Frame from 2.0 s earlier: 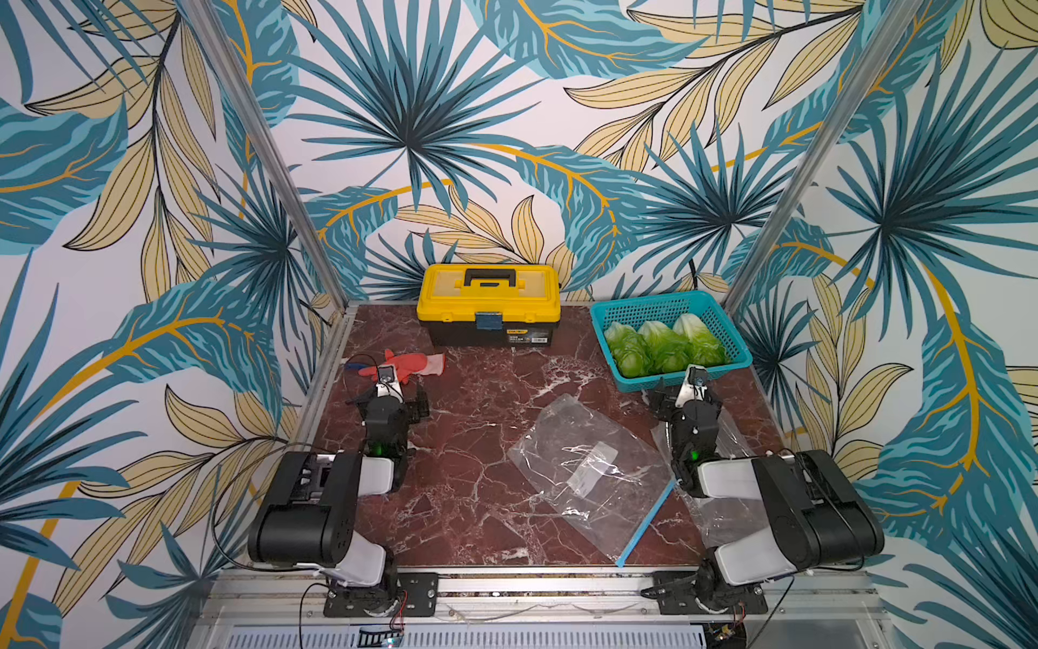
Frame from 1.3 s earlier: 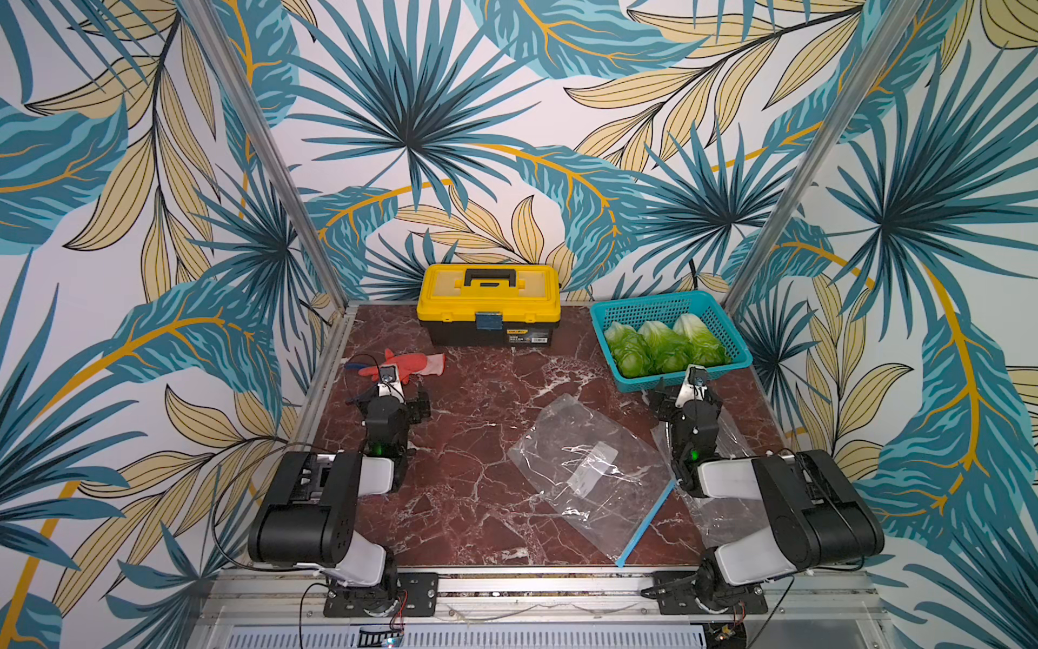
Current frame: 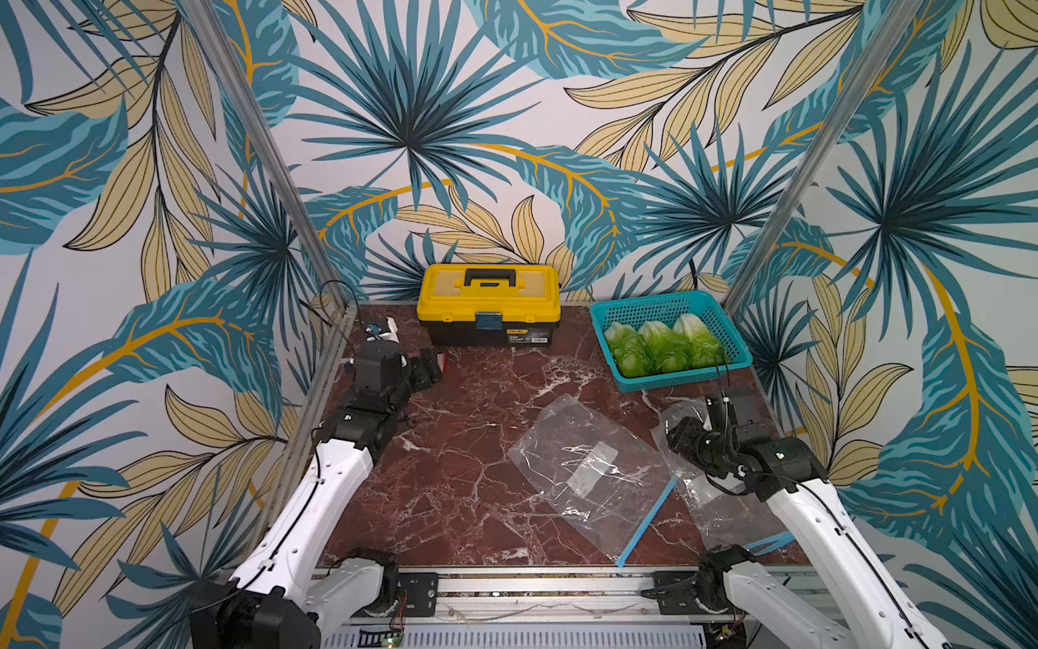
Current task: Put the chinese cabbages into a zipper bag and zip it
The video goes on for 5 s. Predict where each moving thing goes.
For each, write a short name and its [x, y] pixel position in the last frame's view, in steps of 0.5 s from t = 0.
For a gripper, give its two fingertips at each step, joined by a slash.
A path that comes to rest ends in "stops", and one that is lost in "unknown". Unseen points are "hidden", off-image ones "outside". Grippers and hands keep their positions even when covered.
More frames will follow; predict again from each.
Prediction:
clear zipper bag with blue strip: [592, 475] [592, 475] [579, 461] [565, 448] [553, 435] [547, 430] [541, 425] [541, 414] [543, 402] [551, 391] [548, 391]
robot's left gripper: [398, 362]/[434, 351] [489, 392]/[522, 396] [526, 441]/[554, 446] [504, 448]/[530, 449] [493, 434]/[523, 440] [534, 438]/[555, 474] [546, 431]/[561, 471] [552, 432]/[566, 476] [549, 419]/[549, 419] [535, 399]/[536, 399] [538, 400]/[538, 400]
robot's right gripper: [669, 435]/[689, 447] [653, 504]/[676, 520] [628, 494]/[650, 512] [602, 464]/[610, 470] [590, 434]/[591, 435] [579, 419]/[580, 420] [571, 416]/[572, 417] [573, 401]/[574, 403] [581, 377]/[594, 400] [633, 371]/[639, 384] [569, 378]/[581, 409]

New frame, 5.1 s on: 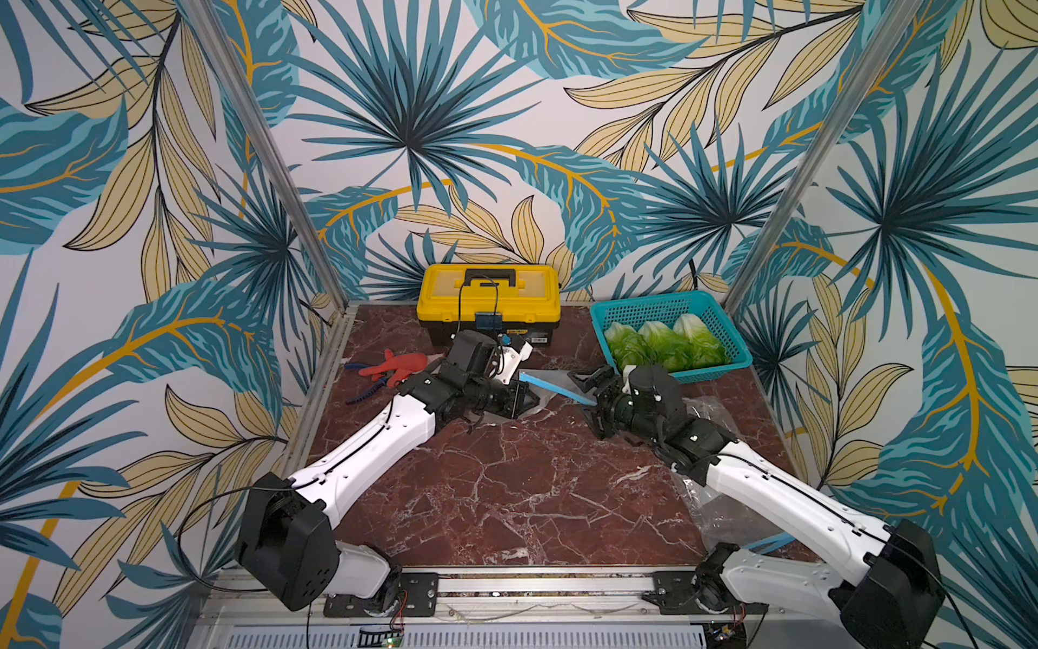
clear zipper bag with blue strip: [547, 391] [541, 393] [536, 395] [520, 399] [511, 407] [509, 407] [508, 407] [503, 414] [500, 414] [496, 415] [505, 400]
robot's left gripper: [539, 401]/[539, 402] [537, 411]/[537, 411] [533, 419]/[533, 419] [523, 419]/[523, 419] [530, 424]/[531, 424] stops
robot's right gripper: [570, 374]/[578, 405] [580, 348]/[584, 376] [554, 342]/[570, 364] [587, 387]/[607, 373] [543, 397]/[556, 376] [538, 393]/[549, 376] [534, 401]/[544, 385] [537, 392]/[545, 379] [550, 405]/[568, 379] [567, 422]/[588, 392] [567, 387]/[574, 379]

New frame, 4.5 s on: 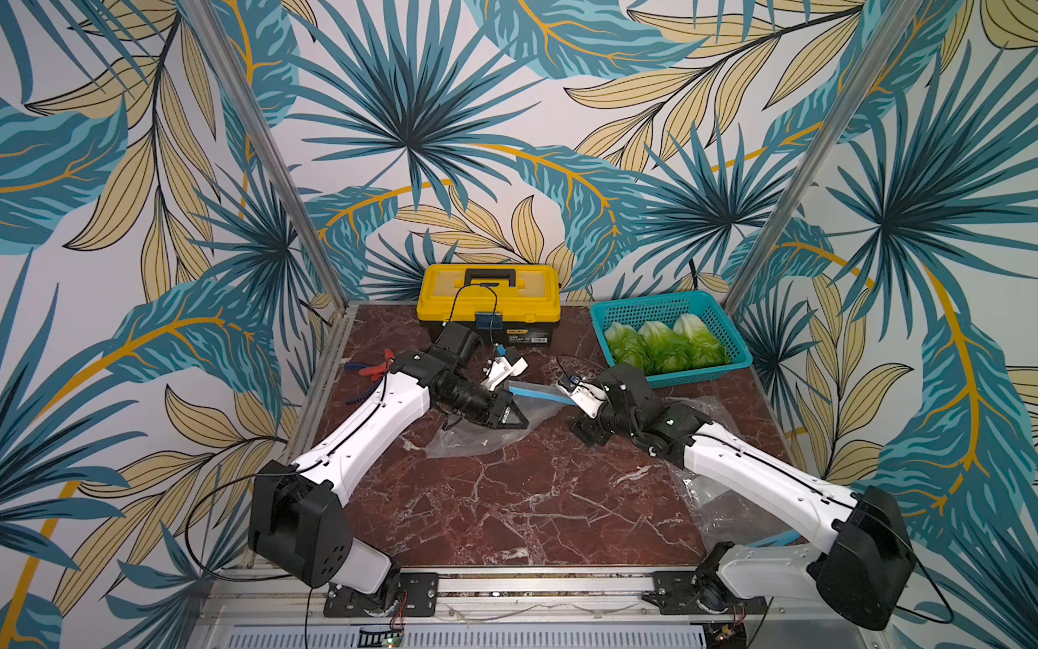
clear zipper bag with blue strip: [496, 415] [505, 400] [514, 386] [530, 381] [541, 404] [537, 405] [531, 396] [521, 400] [529, 405] stops
robot's left gripper: [528, 425]/[528, 425] [530, 428]/[530, 428] [513, 376]/[519, 378] [501, 360]/[524, 365] [539, 420]/[561, 422] [550, 447]/[573, 468] [533, 436]/[556, 464] [547, 433]/[549, 437] [555, 431]/[555, 432] stops
robot's right gripper: [567, 422]/[588, 392] [567, 387]/[574, 379] [569, 412]/[569, 412] [559, 425]/[559, 425] [565, 437]/[565, 437] [564, 433]/[564, 434] [562, 422]/[562, 423] [556, 420]/[557, 420] [589, 408]/[592, 416] [585, 400]/[588, 408] [583, 399]/[585, 404]

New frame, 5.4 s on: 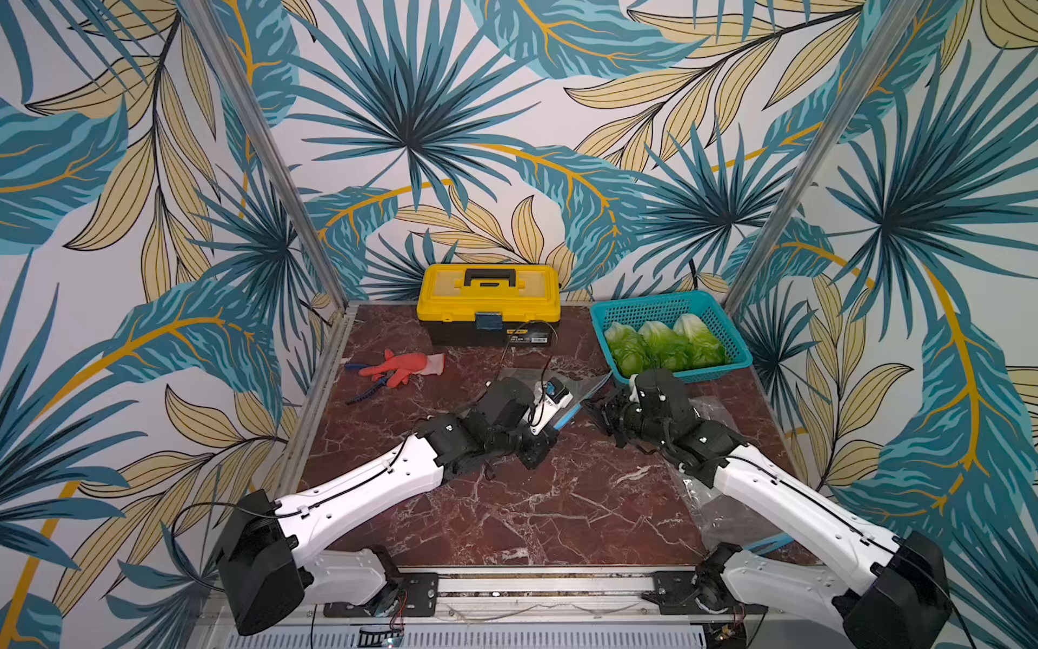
clear zipper bag with blue strip: [532, 406] [532, 406] [530, 409] [525, 417] [518, 424] [553, 367] [557, 370] [546, 373] [539, 373] [504, 377] [491, 388]
robot's left gripper: [557, 435]/[557, 435] [558, 435]/[558, 436] [558, 436]/[559, 437] [560, 438]/[560, 438] [558, 438]/[559, 439] [517, 374]/[541, 377] [540, 397]/[555, 394] [532, 391]/[540, 389] [522, 383]/[522, 383] [525, 386]/[525, 386] [530, 393]/[530, 393]
robot's right gripper: [583, 402]/[584, 406] [582, 403]/[584, 406] [579, 405]/[580, 409] [572, 408]/[575, 415] [565, 409]/[566, 409] [573, 348]/[574, 348] [540, 370]/[540, 370] [535, 371]/[536, 371] [573, 371]/[574, 371] [567, 375]/[579, 379] [631, 327]/[671, 337]

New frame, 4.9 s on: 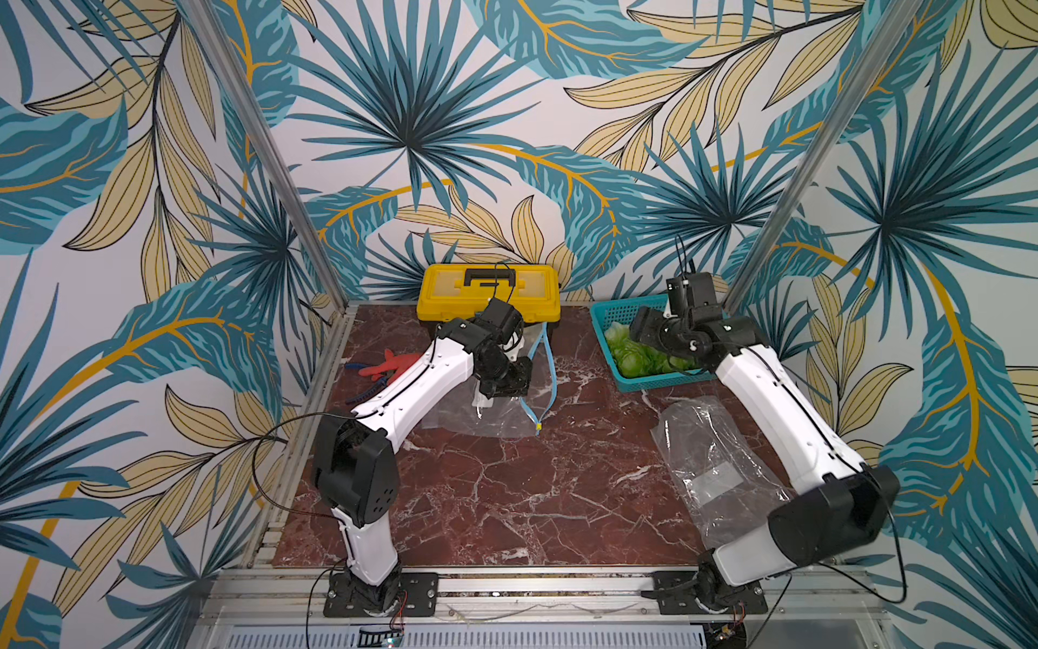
clear zipper bag with blue strip: [490, 388] [495, 389] [495, 389] [488, 386] [483, 385] [495, 410] [508, 435] [501, 420] [494, 425] [489, 449] [490, 431]
chinese cabbage: [628, 350] [628, 350] [628, 350] [641, 315] [573, 385] [572, 408] [571, 432] [568, 419] [564, 428] [555, 442] [547, 425]
robot's left gripper: [527, 394]/[527, 394] [533, 394]/[533, 394] [533, 394]/[533, 394] [529, 392]/[529, 392] [524, 390]/[525, 390] [530, 404]/[531, 404] [558, 425]/[558, 425] [553, 439]/[554, 440] [531, 434]/[532, 435] [541, 443]/[541, 444] [538, 455]/[538, 455]
robot's right gripper: [632, 326]/[665, 339] [618, 330]/[651, 335] [621, 347]/[634, 350] [639, 310]/[645, 311] [581, 381]/[585, 382] [575, 411]/[579, 414] [570, 422]/[574, 423] [562, 400]/[565, 403] [566, 421]/[569, 422] [551, 434]/[555, 435] [542, 412]/[544, 415]

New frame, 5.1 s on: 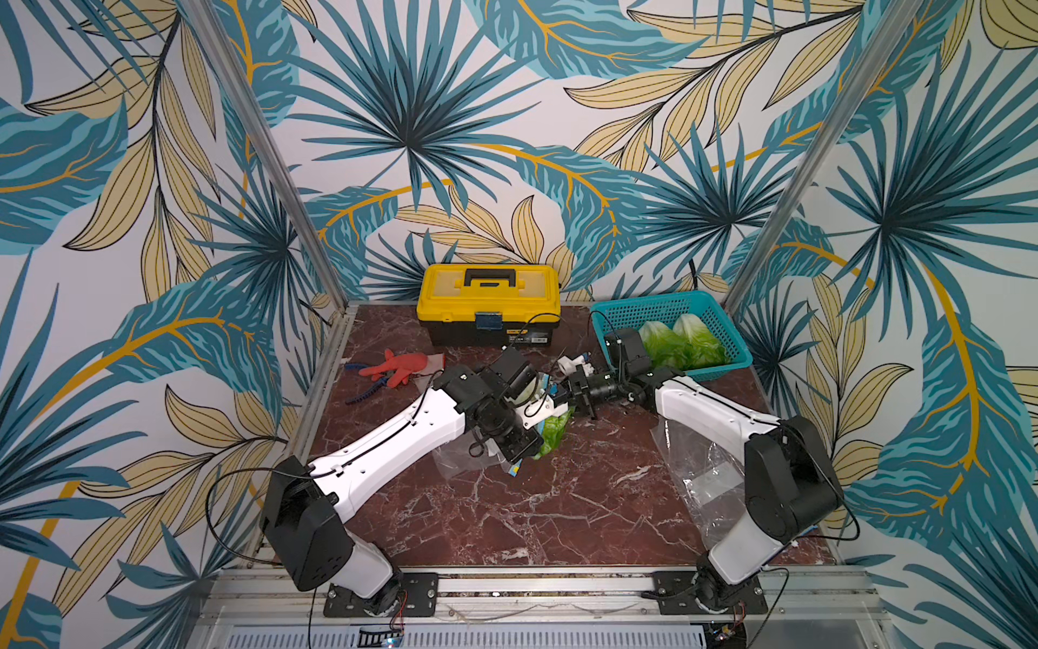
clear zipper bag with blue strip: [490, 425] [491, 370] [518, 363] [528, 366] [533, 365] [534, 362] [538, 360] [542, 373] [537, 374] [527, 390] [516, 423]
chinese cabbage: [545, 420] [545, 389] [553, 380] [556, 381] [558, 380] [558, 378] [561, 373] [556, 378] [550, 376] [543, 384] [535, 402]
robot's left gripper: [537, 455]/[537, 455] [527, 435]/[527, 435] [540, 426]/[541, 428] [516, 412]/[532, 421] [516, 405]/[532, 415] [528, 405]/[531, 407] [545, 418]/[545, 418] [546, 416]/[557, 422] [544, 410]/[563, 417] [541, 415]/[546, 418] [539, 404]/[539, 404]
robot's right gripper: [540, 403]/[541, 407] [542, 379]/[543, 384] [561, 381]/[561, 386] [566, 383]/[566, 388] [567, 379]/[567, 384] [567, 379]/[568, 384] [569, 371]/[569, 376] [560, 384]/[562, 388] [557, 381]/[559, 385] [548, 383]/[551, 387] [544, 379]/[558, 395]

